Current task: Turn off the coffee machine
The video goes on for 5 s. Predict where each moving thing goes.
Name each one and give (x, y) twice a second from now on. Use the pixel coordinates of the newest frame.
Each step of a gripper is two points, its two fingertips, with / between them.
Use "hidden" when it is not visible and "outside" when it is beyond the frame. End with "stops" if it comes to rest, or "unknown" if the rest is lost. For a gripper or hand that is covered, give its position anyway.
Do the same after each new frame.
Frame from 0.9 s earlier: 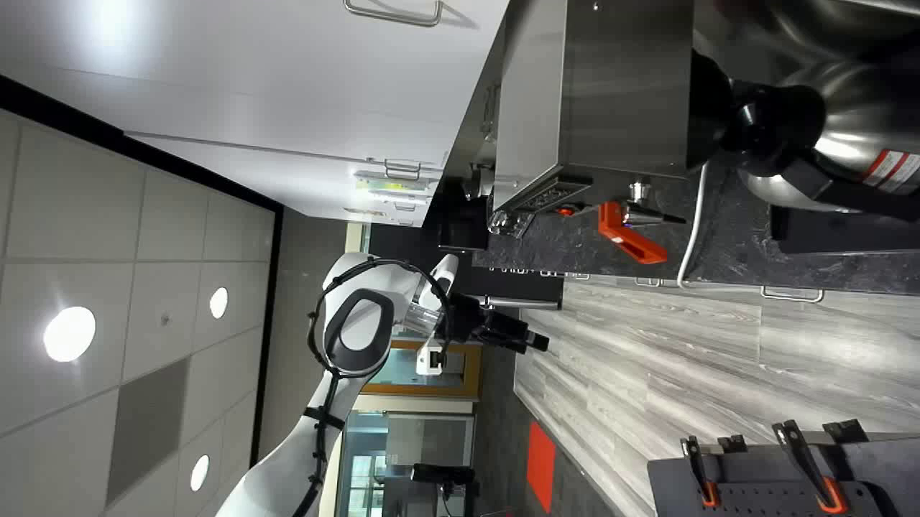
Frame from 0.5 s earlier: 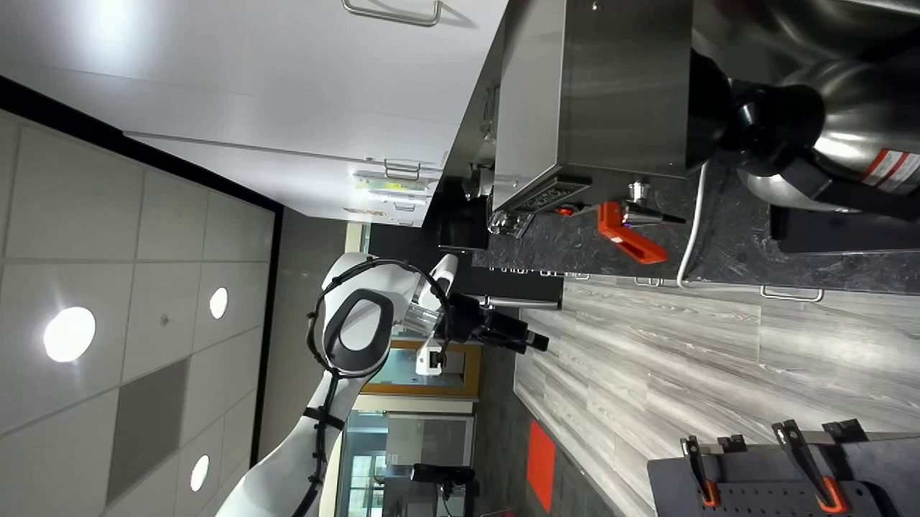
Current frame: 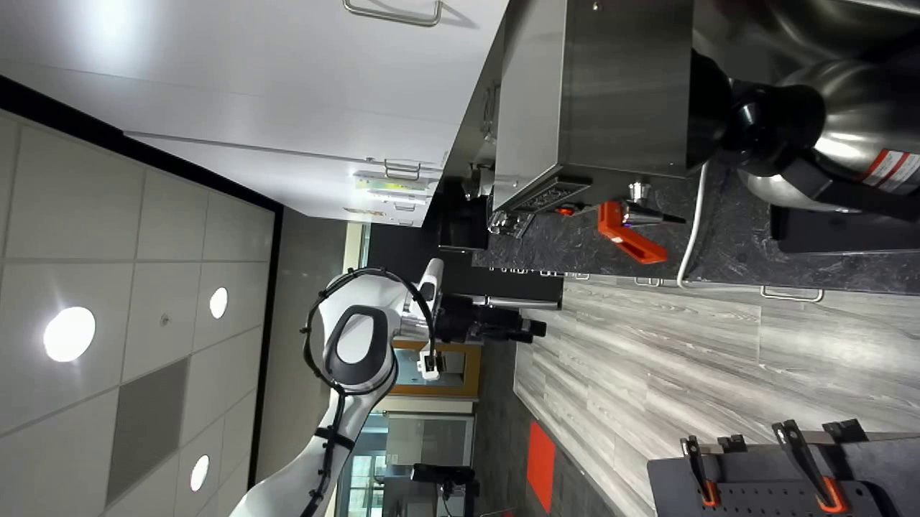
gripper: (545, 329)/(532, 337) (534, 313)/(527, 322) (536, 308)/(528, 307) (539, 307)/(528, 300) (543, 302)/(536, 298) (547, 287)/(546, 287) (555, 280)/(555, 280) (560, 276)/(560, 276) (566, 256)/(566, 256) (567, 237)/(567, 237) (569, 228)/(569, 228)

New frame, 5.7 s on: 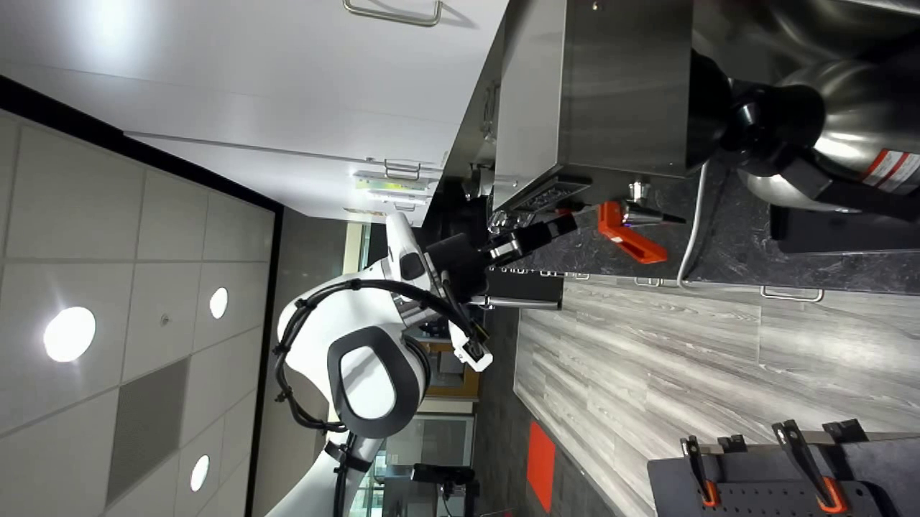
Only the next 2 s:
gripper: (574, 221)/(574, 221) (572, 224)/(572, 224) (550, 263)/(550, 263) (541, 278)/(538, 280) unknown

